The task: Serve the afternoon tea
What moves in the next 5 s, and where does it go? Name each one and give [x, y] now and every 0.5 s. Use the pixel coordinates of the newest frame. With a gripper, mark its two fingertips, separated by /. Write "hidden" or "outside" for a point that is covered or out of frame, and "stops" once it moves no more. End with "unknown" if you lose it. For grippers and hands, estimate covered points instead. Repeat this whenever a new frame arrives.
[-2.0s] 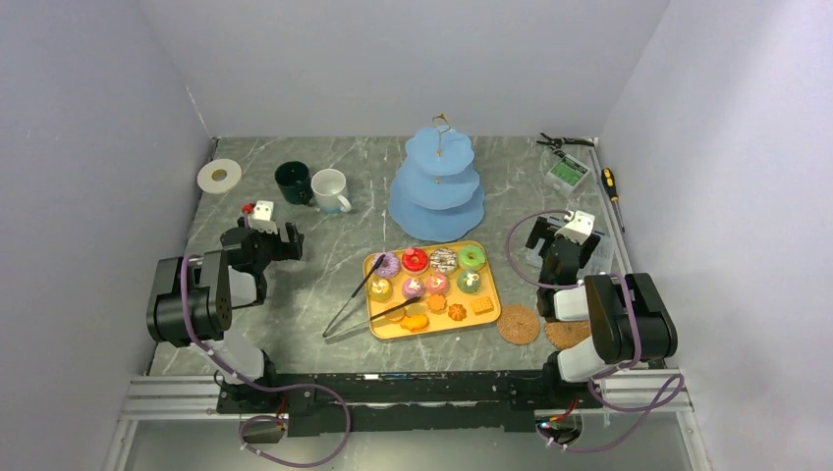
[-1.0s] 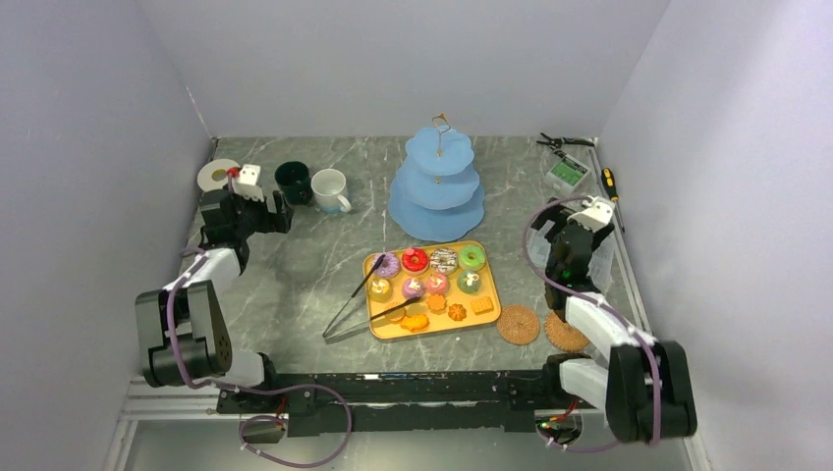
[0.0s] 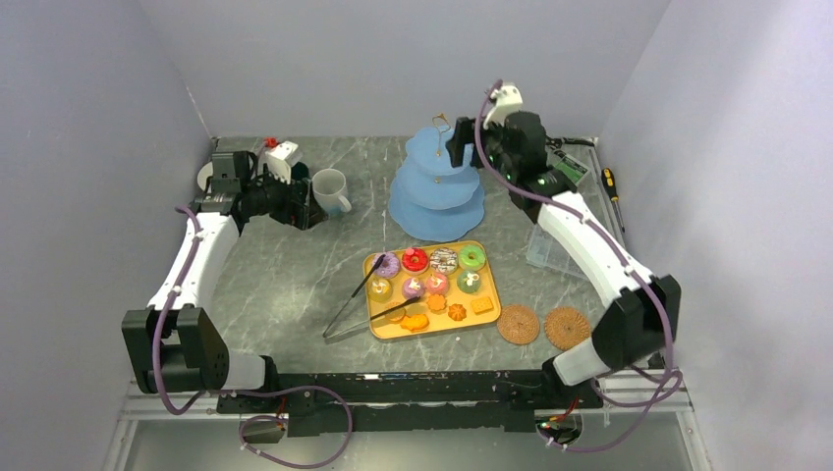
black-tipped metal tongs: [368, 302] [368, 302] [368, 302] [368, 302] [368, 302] [368, 302] [367, 302] [363, 291] [357, 247] [355, 221] [353, 209]
robot's left gripper: [302, 204]/[327, 215] [305, 213]/[330, 225] [305, 217]/[330, 230] [308, 220]/[331, 234] [329, 246]/[349, 262] [358, 270]/[372, 288] [363, 282]/[371, 292] [365, 285]/[366, 285] [367, 234]/[367, 235] [361, 208]/[361, 208] [367, 194]/[367, 195]
robot's right gripper: [447, 144]/[481, 139] [430, 147]/[451, 140] [432, 129]/[439, 127] [433, 116]/[435, 116] [426, 115]/[443, 107] [438, 127]/[476, 117] [450, 167]/[490, 159] [432, 189]/[472, 178] [434, 188]/[475, 176] [415, 198]/[448, 178] [389, 225]/[407, 197]

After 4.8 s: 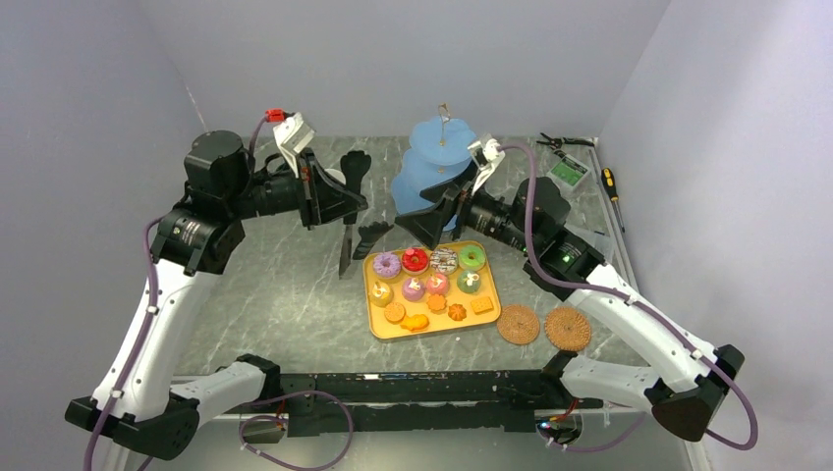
black-tipped metal tongs: [357, 212] [348, 204] [343, 206] [340, 206] [334, 210] [333, 230] [352, 256] [378, 270] [374, 256] [369, 249] [366, 248]
robot's left gripper: [367, 201]/[367, 202] [363, 193]/[363, 193] [364, 191]/[364, 191] [363, 196]/[363, 197] [362, 190]/[362, 190] [348, 199]/[350, 221] [332, 199]/[342, 252] [319, 217]/[322, 275] [305, 237]/[302, 290] [319, 267]/[312, 307] [325, 267]/[323, 278]
robot's right gripper: [396, 217]/[420, 193] [373, 243]/[385, 207] [363, 253]/[370, 214] [353, 230]/[360, 194] [322, 222]/[323, 218] [319, 246]/[320, 245] [362, 275]/[363, 273] [387, 275]/[388, 273] [397, 257]/[398, 255] [383, 243]/[384, 242] [376, 250]/[377, 249]

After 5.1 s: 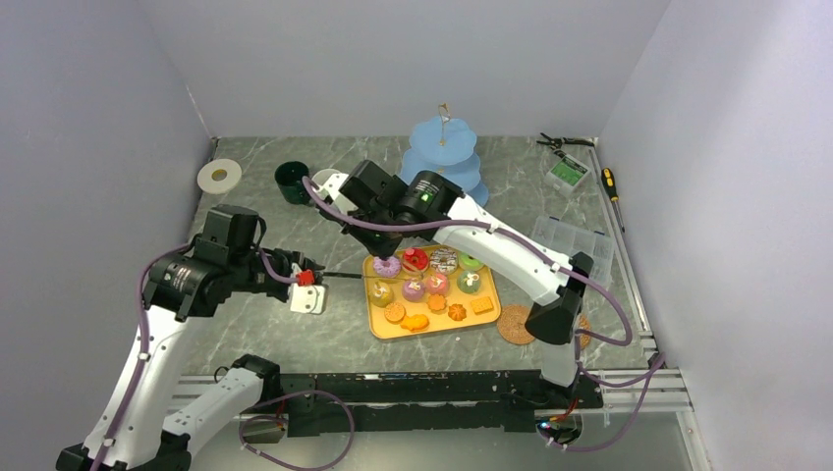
black-tipped metal tongs: [368, 248] [366, 247] [387, 183] stops
robot's left gripper: [325, 268]/[324, 277] [340, 273]/[340, 275] [362, 220]/[362, 221] [362, 208]/[362, 209] [362, 216]/[362, 217] [362, 213]/[362, 214] [362, 212]/[362, 214] [362, 213]/[362, 214] stops
robot's right gripper: [374, 253]/[375, 252] [369, 237]/[398, 204] [438, 245]/[462, 204] [400, 237]/[424, 208] [397, 217]/[411, 175] [383, 209]/[398, 166] [380, 196]/[399, 159] [371, 201]/[388, 160] [372, 206]/[385, 166] stops

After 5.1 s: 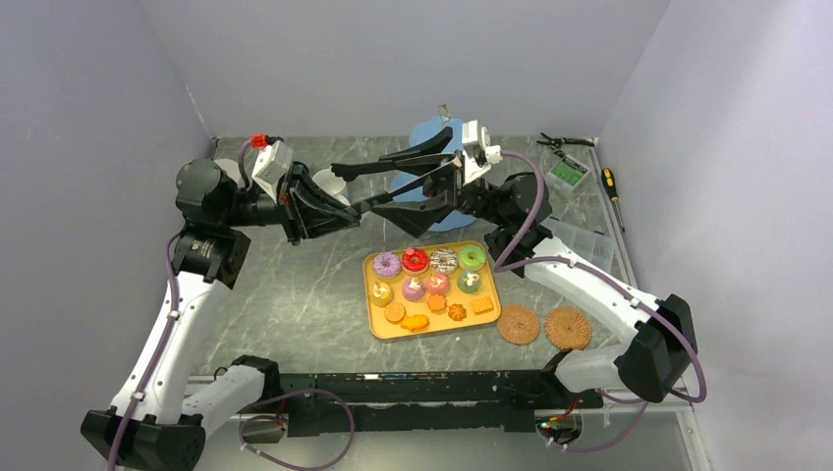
black-tipped metal tongs: [391, 178] [390, 185] [402, 204] [434, 234] [462, 247] [477, 252] [479, 257] [479, 258] [479, 257] [485, 239] [487, 217]
green donut: [472, 258] [472, 258] [472, 258] [472, 258] [472, 258] [472, 258] hidden hidden hidden hidden [474, 211]
robot's left gripper: [360, 219]/[360, 220] [360, 220]/[359, 221] [359, 208]/[358, 245] [358, 213]/[363, 245] [356, 228]/[364, 252] [343, 224]/[356, 243] [329, 214]/[349, 231] [326, 207]/[347, 225] stops
robot's right gripper: [372, 208]/[377, 162] [366, 208]/[370, 168] [390, 217]/[401, 181] [423, 228]/[442, 203] [454, 233]/[476, 221] [468, 244]/[492, 236] [470, 251]/[496, 244] [466, 249]/[490, 242] [467, 250]/[490, 244] [473, 227]/[490, 223] [477, 206]/[493, 202]

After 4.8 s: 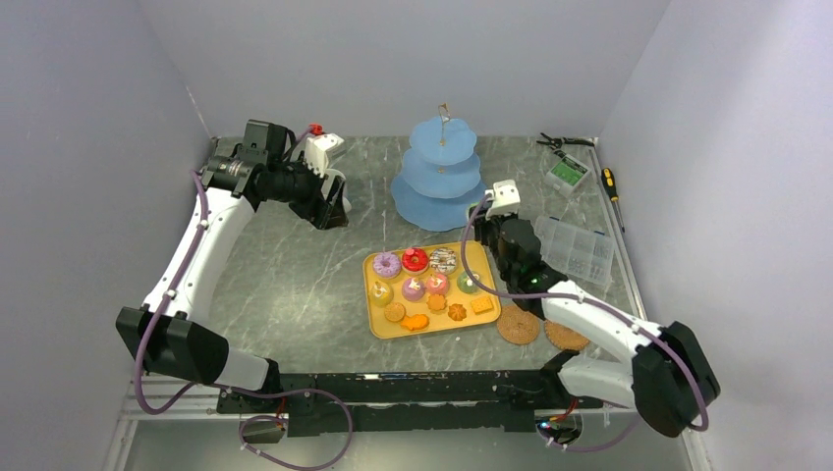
black-tipped metal tongs: [489, 223] [484, 210] [478, 203] [478, 208] [478, 219] [479, 240] [480, 262] [480, 270] [481, 269] [484, 253] [493, 185]
green dome cake: [469, 281] [469, 281] [469, 281] [469, 281] [469, 281] [469, 281] [469, 281] [469, 281] [468, 275] [467, 256] [477, 187]
robot's right gripper: [478, 210]/[494, 206] [476, 194]/[492, 190] [467, 192]/[482, 189] [464, 194]/[481, 191] [468, 198]/[493, 196] [478, 210]/[503, 207] [468, 254]/[491, 248] [473, 264]/[496, 260] [470, 264]/[485, 261] [475, 241]/[487, 238] [485, 175]/[498, 173]

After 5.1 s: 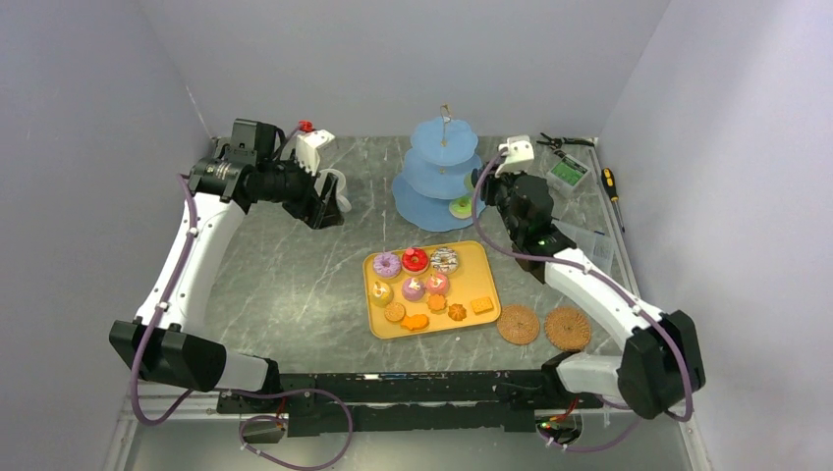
black-tipped metal tongs: [491, 181] [485, 172] [482, 170] [480, 175] [480, 196] [468, 232] [463, 250] [458, 260] [457, 258] [456, 244] [449, 226]
chocolate-striped white donut: [444, 260] [444, 260] [444, 260] [444, 260] [444, 260] [444, 260] [444, 260] [444, 260] [445, 255] [444, 238] [439, 222]
robot's right gripper: [483, 169]/[495, 167] [472, 157]/[484, 155] [469, 154]/[486, 151] [468, 164]/[491, 160] [475, 174]/[498, 168] [455, 231]/[476, 222] [450, 251]/[470, 241] [445, 253]/[467, 243] [444, 253]/[464, 245] [447, 231]/[464, 224] [436, 217]/[452, 210]

